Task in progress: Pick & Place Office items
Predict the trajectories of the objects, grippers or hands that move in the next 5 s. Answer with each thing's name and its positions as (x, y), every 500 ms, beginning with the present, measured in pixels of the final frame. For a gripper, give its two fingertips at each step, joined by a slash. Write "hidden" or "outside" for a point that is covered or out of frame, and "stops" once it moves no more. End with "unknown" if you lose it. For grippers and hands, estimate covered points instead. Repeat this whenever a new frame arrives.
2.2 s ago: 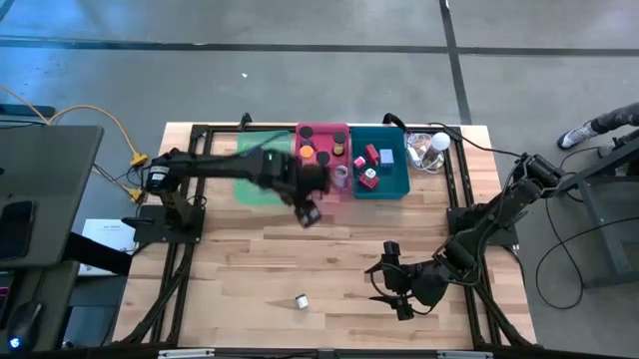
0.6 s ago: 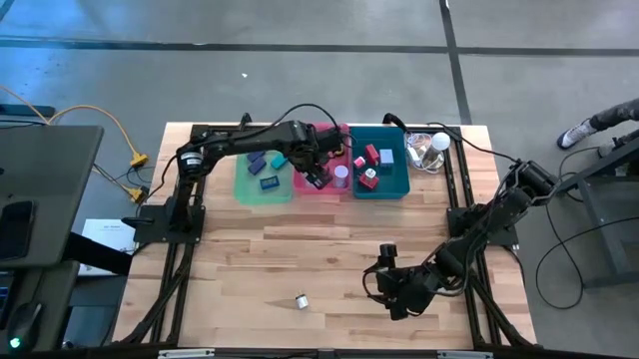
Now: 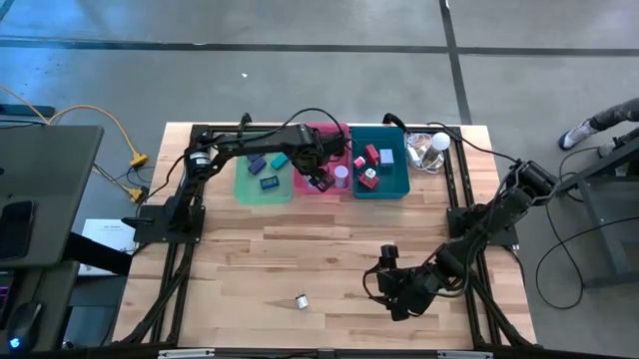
small white eraser: (302, 301) (302, 301) (302, 301) hidden hidden hidden hidden hidden hidden hidden (327, 270)
robot's left gripper: (307, 172)/(314, 180) (305, 171)/(316, 182) (300, 183)/(310, 194) (288, 225)/(297, 240) (288, 251)/(285, 271) (302, 276)/(292, 292) (308, 287)/(296, 301) (307, 292)/(294, 306) (303, 297)/(296, 303) (306, 286)/(300, 293) (326, 258)/(328, 264)
robot's right gripper: (369, 297)/(366, 275) (370, 299)/(367, 277) (370, 299)/(367, 277) (370, 300)/(368, 278) (370, 301)/(368, 279) (367, 304)/(365, 282) (366, 305)/(364, 282) (366, 305)/(363, 283) (366, 305)/(364, 283) (365, 305)/(363, 283) (356, 313)/(352, 290)

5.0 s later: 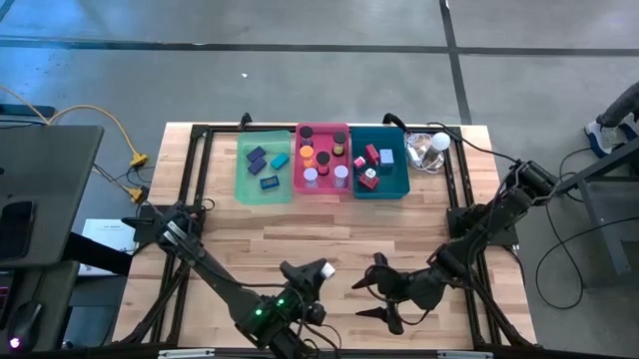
small white eraser: (326, 270) (334, 262) (338, 255) (341, 250) (343, 250) (350, 248) (381, 212) hidden hidden (394, 179) (394, 179)
robot's left gripper: (325, 259)/(328, 265) (332, 248)/(337, 254) (336, 243)/(341, 249) (338, 239)/(342, 246) (338, 240)/(342, 247) (337, 244)/(345, 260) (333, 250)/(334, 269) (319, 241)/(319, 261) (310, 243)/(309, 262) (309, 239)/(309, 259) (296, 222)/(297, 243)
robot's right gripper: (357, 313)/(353, 289) (346, 285)/(349, 261) (339, 266)/(345, 244) (331, 262)/(336, 240) (332, 256)/(334, 246) (337, 258)/(339, 248) (374, 210)/(380, 203) (393, 169)/(400, 165) (384, 167)/(390, 163) (380, 168)/(394, 158) (391, 183)/(404, 169)

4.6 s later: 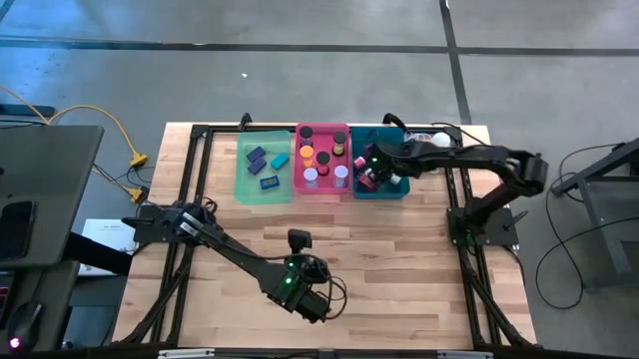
robot's left gripper: (309, 236)/(308, 255) (292, 217)/(294, 240) (269, 219)/(270, 223) (252, 205)/(254, 211) (248, 186)/(248, 186) (249, 189)/(249, 189) (252, 203)/(252, 203) (245, 206)/(245, 206) (252, 211)/(252, 211) stops
robot's right gripper: (380, 167)/(396, 155) (392, 189)/(402, 175) (380, 202)/(381, 199) (378, 208)/(378, 208) (401, 217)/(401, 217) (414, 230)/(414, 230) (409, 234)/(409, 234) (412, 233)/(412, 233) (409, 237)/(409, 237) stops

